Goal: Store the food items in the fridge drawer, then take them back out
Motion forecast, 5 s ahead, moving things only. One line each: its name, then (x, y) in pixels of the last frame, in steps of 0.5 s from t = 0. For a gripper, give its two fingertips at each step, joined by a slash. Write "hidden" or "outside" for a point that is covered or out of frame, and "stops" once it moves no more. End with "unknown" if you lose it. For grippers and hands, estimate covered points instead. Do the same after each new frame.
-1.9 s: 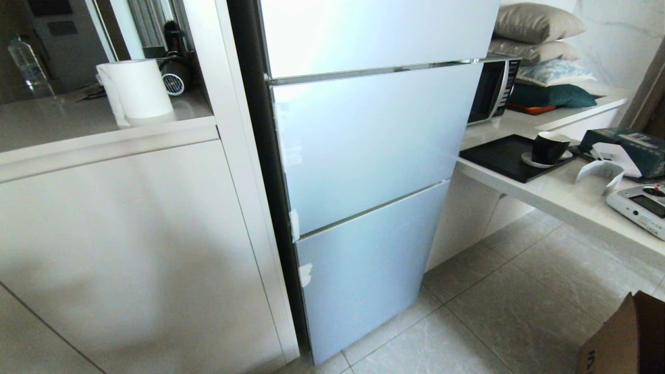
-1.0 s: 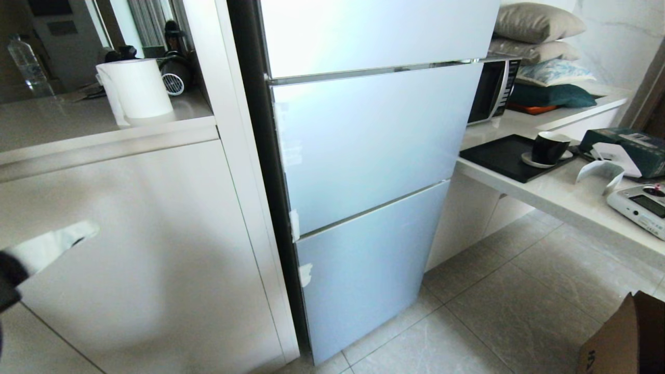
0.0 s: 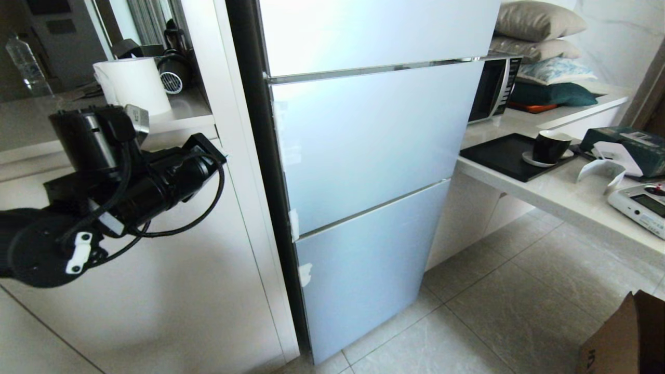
robot's left gripper: (221, 149)/(222, 147) (227, 135)/(228, 134) (252, 125)/(253, 124) (266, 125)/(267, 124) (284, 130)/(285, 129) (293, 137)/(294, 136) (294, 150)/(295, 149) (290, 182)/(291, 181) (278, 125)/(279, 124) (274, 130)/(275, 129) (255, 123)/(257, 122)

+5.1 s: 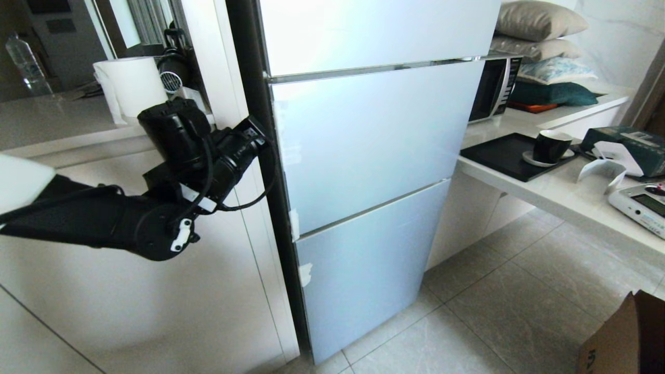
silver fridge door: (374, 144) (374, 144) (374, 144) (377, 146) (380, 151) (418, 163) (493, 182) (551, 180) (564, 169) (564, 166) (565, 172)
robot's left gripper: (254, 119)/(256, 119) (258, 108)/(259, 107) (276, 117)/(277, 117) (289, 125)/(290, 124) (293, 132)/(295, 131) (321, 147)/(322, 146) (313, 166)/(315, 166) (121, 122)/(124, 122) outside outside outside

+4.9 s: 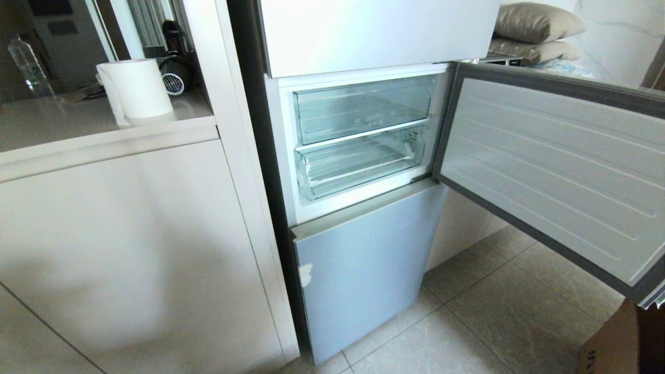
silver fridge door: (564, 171) (586, 173) (628, 182) (646, 205) (652, 213) stops
clear plastic fridge drawer: (359, 160) (395, 163) (471, 169) (521, 177) (538, 180) stops
robot's right gripper: outside outside outside outside/(399, 240) outside (537, 235)/(572, 237) (481, 193)/(517, 189) (462, 189)/(499, 185) (458, 182)/(494, 179) (457, 174)/(493, 172) (453, 168)/(490, 167)

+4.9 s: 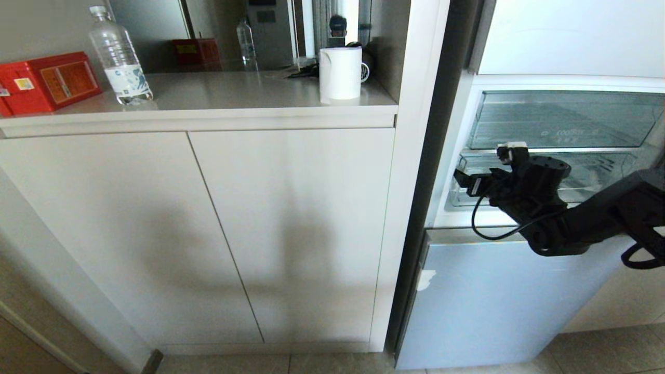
clear plastic fridge drawer: (538, 180) (538, 180) (543, 182) (548, 185) (558, 194) (568, 204) (577, 215) (583, 222) stops
robot's right gripper: (454, 168)/(491, 167) (453, 169)/(471, 168) (462, 172)/(463, 172) (468, 179)/(469, 179) (479, 192)/(481, 192) (493, 208)/(495, 208) (518, 225)/(519, 225) (533, 242)/(549, 241) (537, 228)/(576, 228) (555, 188)/(610, 195) (533, 210)/(589, 214)

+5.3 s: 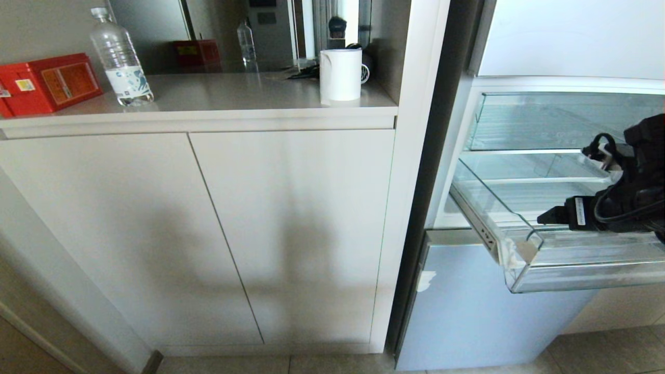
silver fridge door: (656, 203) (656, 203) (656, 203) (656, 203) (656, 203) (656, 203) (648, 191) (618, 170) (578, 165) (564, 164) (564, 164)
clear plastic fridge drawer: (583, 223) (583, 223) (583, 223) (583, 223) (583, 223) (583, 223) (568, 219) (505, 207) (418, 193) (391, 190) (391, 190)
robot's right gripper: (540, 218)/(598, 222) (546, 190)/(596, 196) outside outside outside outside outside outside outside outside outside

